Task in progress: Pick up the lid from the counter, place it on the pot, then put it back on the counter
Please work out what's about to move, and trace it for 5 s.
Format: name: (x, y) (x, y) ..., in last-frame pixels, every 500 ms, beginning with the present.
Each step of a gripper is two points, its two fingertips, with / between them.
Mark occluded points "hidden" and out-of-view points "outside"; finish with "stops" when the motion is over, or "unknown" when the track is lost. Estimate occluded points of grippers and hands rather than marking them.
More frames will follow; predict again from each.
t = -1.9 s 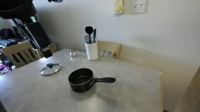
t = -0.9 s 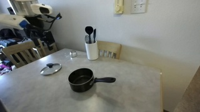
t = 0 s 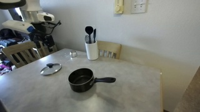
gripper: (51, 51)/(40, 48) (50, 53)/(43, 49) (51, 53)/(45, 49) (49, 58)/(49, 53) (48, 59)/(49, 55) (47, 63)/(48, 58) (47, 66)/(50, 61) (51, 67)/(53, 62) (50, 68)/(52, 64) (49, 67)/(50, 65) (48, 66)/(47, 65)

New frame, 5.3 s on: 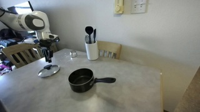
glass lid with black knob: (49, 71) (49, 71) (49, 71) (49, 71) (48, 71) (48, 71) (48, 69) (51, 66) (54, 60) (59, 58) (67, 59)
gripper: (50, 62)/(48, 61) (53, 64)/(46, 62) (45, 65)/(39, 62) (48, 66)/(46, 62) (51, 68)/(51, 63) (47, 68)/(48, 65) (48, 67)/(48, 66) (51, 62)/(49, 62) (55, 55)/(51, 55) (58, 50)/(54, 51) (70, 53)/(64, 55)

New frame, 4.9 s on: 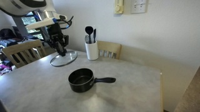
glass lid with black knob: (64, 58) (74, 63) (77, 68) (78, 72) (79, 74) (81, 76) stops
gripper: (66, 53)/(60, 54) (77, 56)/(72, 57) (79, 66)/(73, 67) (80, 70)/(74, 70) (81, 69)/(76, 69) (84, 71)/(78, 71) (84, 71)/(78, 72) (84, 70)/(73, 72) (85, 69)/(72, 71) (86, 69)/(74, 71) (83, 71)/(78, 72)

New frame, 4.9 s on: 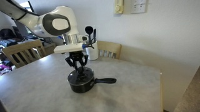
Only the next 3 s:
glass lid with black knob: (81, 76) (80, 74) (74, 69) (61, 67) (59, 68) (57, 70) (56, 71)
gripper: (84, 71)/(78, 72) (84, 69)/(78, 70) (77, 63)/(72, 64) (60, 61)/(56, 61) (54, 64)/(50, 64) (56, 68)/(54, 67) (58, 67)/(54, 66)

